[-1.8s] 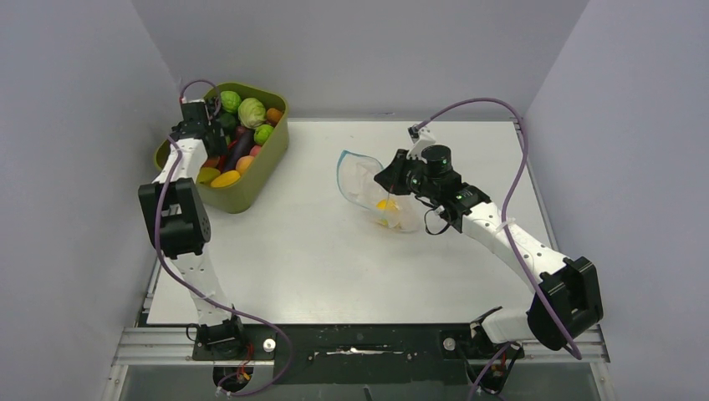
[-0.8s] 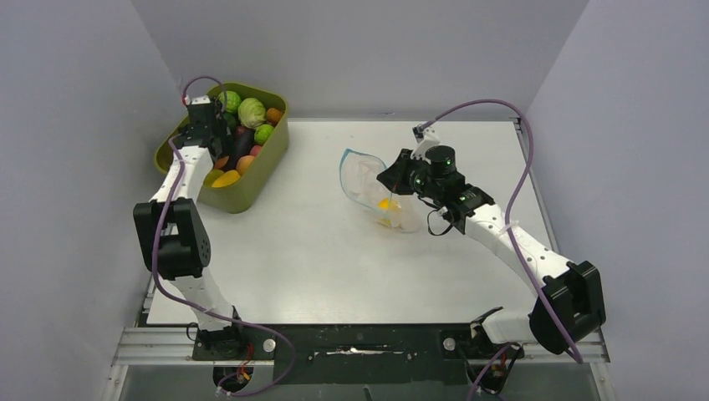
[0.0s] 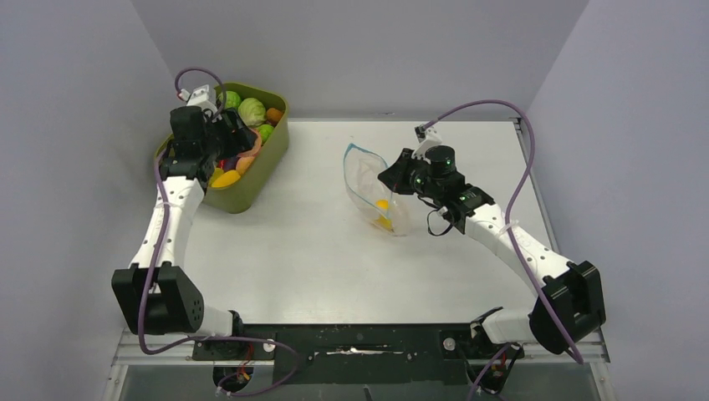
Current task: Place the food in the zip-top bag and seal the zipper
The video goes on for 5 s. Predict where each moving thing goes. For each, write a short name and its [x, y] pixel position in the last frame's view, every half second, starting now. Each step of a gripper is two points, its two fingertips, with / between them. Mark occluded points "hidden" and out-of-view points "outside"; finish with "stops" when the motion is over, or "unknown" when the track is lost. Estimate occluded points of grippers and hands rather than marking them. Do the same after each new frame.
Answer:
orange-red peach: [250, 142] [295, 149] [332, 158] [341, 168] [346, 180] [359, 197] [364, 196] [368, 199] stops
robot's left gripper: [233, 142]/[255, 136] [279, 150]/[296, 147] [324, 155]/[334, 153] [332, 165]/[343, 161] [333, 177]/[348, 171] [329, 176]/[346, 172] [303, 161]/[326, 160] [245, 141]/[265, 138] [217, 138]/[239, 134] [225, 147]/[246, 145] [232, 148]/[247, 147]
robot's right gripper: [379, 177]/[381, 177] [371, 176]/[373, 176] [365, 173]/[367, 173] [364, 173]/[365, 173] [364, 173]/[366, 173] [365, 172]/[367, 172] [378, 168]/[380, 168] [383, 172]/[385, 172] stops

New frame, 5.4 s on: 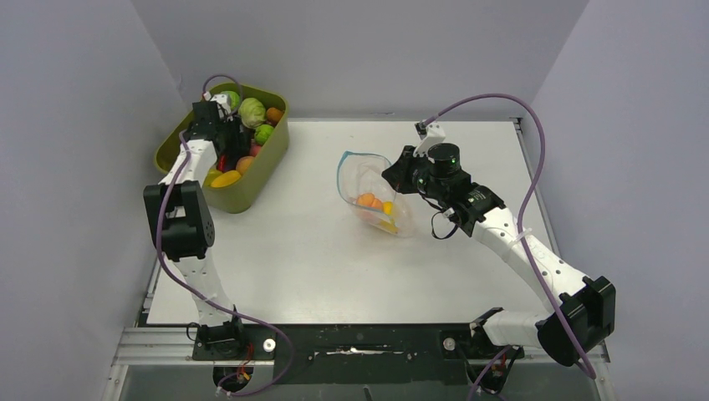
clear zip-top bag with blue zipper: [373, 193] [372, 193] [368, 193] [364, 194] [362, 194] [360, 192] [359, 190] [361, 188] stops
orange-red peach: [369, 205] [368, 205] [363, 204] [360, 206] [357, 205] [354, 203] stops
dark purple eggplant: [237, 148] [227, 141] [231, 131] [232, 123] [279, 119] [316, 138] [351, 166] [357, 179] [361, 205] stops
yellow toy food: [387, 216] [385, 216] [381, 216] [379, 217] [378, 217] [376, 215] [372, 212] [378, 205] [376, 198] [383, 199] [375, 198]
robot's left gripper: [231, 148]/[245, 145] [218, 131]/[233, 127] [221, 126]/[236, 122] [218, 116]/[233, 112] [268, 111]/[281, 109] [312, 127]/[321, 126] [342, 160]/[350, 160] [349, 176]/[357, 177] [340, 172]/[356, 173] [316, 177]/[336, 177] [318, 176]/[339, 177]
robot's right gripper: [383, 173]/[386, 173] [383, 173]/[385, 173] [378, 172]/[380, 173] [373, 174]/[375, 174] [367, 171]/[369, 172] [365, 167]/[367, 168] [364, 165]/[366, 166] [364, 164]/[365, 164] [367, 163]/[369, 164] [372, 160]/[374, 161] [379, 167]/[381, 167]

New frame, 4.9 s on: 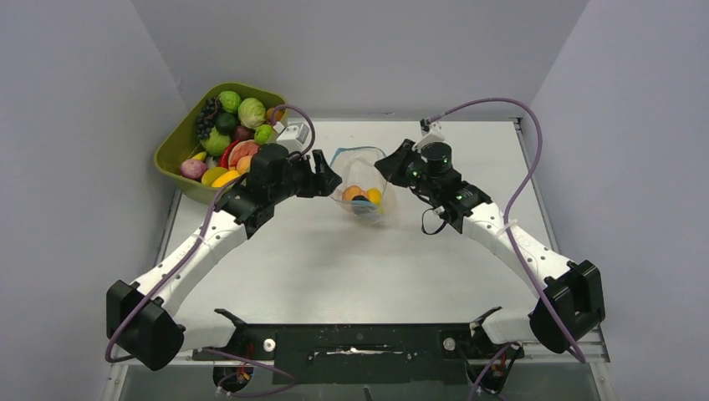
clear zip-top bag with blue zipper: [361, 184] [371, 190] [377, 196] stops
orange-red peach: [353, 197] [363, 201] [378, 209] [374, 210] [373, 208] [373, 204] [375, 203] [376, 203] [376, 206] stops
dark purple eggplant: [363, 206] [374, 212] [384, 220] stops
bunch of dark grapes: [207, 117] [207, 117] [207, 117] [207, 117] [207, 117] [207, 117] [207, 117] [207, 117] [209, 129] [220, 136] [253, 138]
dark green avocado: [226, 123] [226, 123] hidden [226, 123] [226, 123] [226, 123] [226, 123] [226, 123] [229, 137] [228, 138] hidden
yellow toy food: [373, 197] [382, 201] [398, 206] [393, 206] [393, 206] [396, 206] stops
robot's left gripper: [321, 178]/[340, 179] [297, 156]/[323, 157] [236, 135]/[259, 131] [188, 131]/[207, 126] [190, 124]/[206, 120] [193, 124]/[208, 121] [200, 122]/[208, 120] [202, 121]/[208, 120] [200, 127]/[206, 125] [207, 128]/[212, 126] [237, 126]/[242, 125]
robot's right gripper: [376, 164]/[378, 164] [387, 171]/[390, 171] [389, 175]/[391, 175] [389, 176]/[391, 176] [387, 174]/[389, 174] [387, 171]/[389, 171] [389, 168]/[391, 169] [389, 168]/[391, 169] [389, 173]/[391, 173] [390, 179]/[392, 179] [393, 177]/[395, 178]

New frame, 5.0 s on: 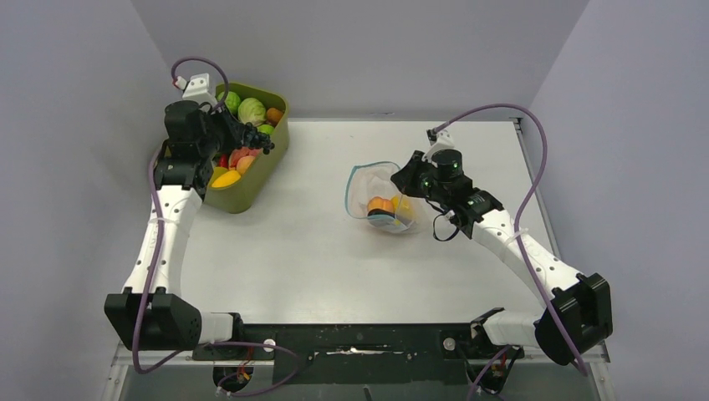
bunch of dark grapes: [255, 138] [289, 153] [337, 166] [360, 192] [363, 198] [363, 203] [366, 206] [369, 209] [374, 208] [380, 204] [389, 201]
robot's left gripper: [237, 126]/[242, 125] [277, 138]/[281, 137] [326, 147]/[329, 147] [352, 175]/[355, 175] [360, 186]/[364, 186] [355, 174]/[368, 175] [331, 152]/[348, 156] [342, 202]/[354, 205] [362, 182]/[363, 182] [367, 175]/[368, 175] [349, 176]/[353, 176]

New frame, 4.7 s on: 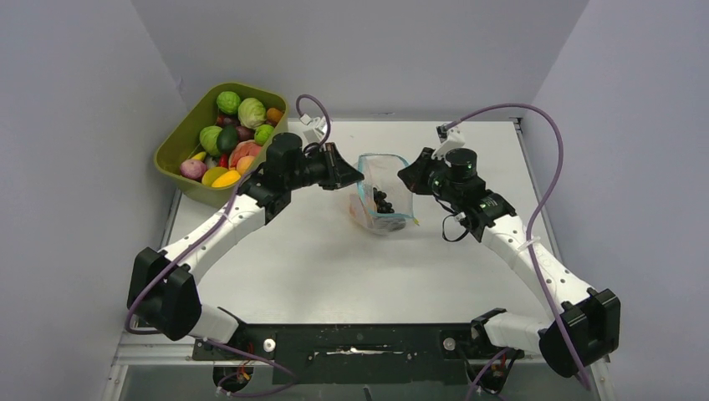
orange-red peach: [367, 210] [380, 210] [388, 209] [383, 210] stops
bunch of dark grapes: [382, 203] [391, 201] stops
dark green avocado: [228, 138] [228, 138] [228, 138] hidden [228, 138] [228, 138] [228, 138] [234, 138] [259, 142] [302, 156] [341, 170]
robot's left gripper: [362, 175]/[363, 175] [338, 171]/[348, 171] [277, 142]/[299, 141] [225, 139]/[249, 135] [210, 132]/[235, 128] [215, 142]/[236, 139] [219, 142]/[235, 139] [223, 145]/[239, 140] [248, 143]/[265, 140] [286, 157]/[300, 157] [337, 173]/[348, 177]

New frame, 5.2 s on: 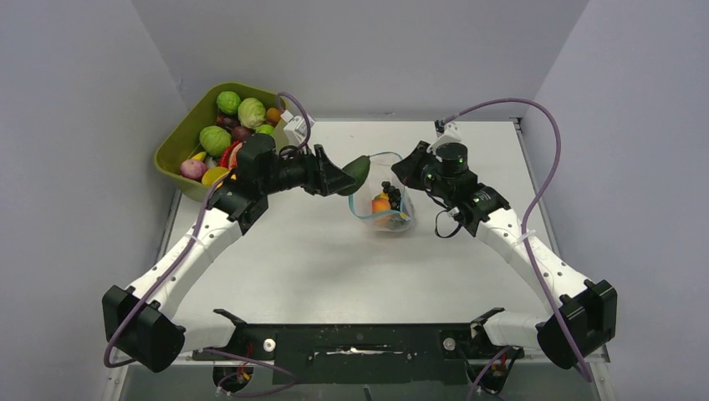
dark green avocado: [353, 175] [356, 181] [360, 186] [368, 195] [378, 204] [385, 203] [388, 204] [386, 209] stops
robot's left gripper: [344, 175]/[355, 179] [355, 187]/[367, 187] [350, 189]/[364, 189] [338, 180]/[360, 182] [326, 184]/[344, 186] [344, 189]/[346, 189] [356, 181]/[357, 181] [341, 186]/[352, 187] [287, 154]/[311, 153] [248, 129]/[272, 124] [237, 127]/[256, 121]

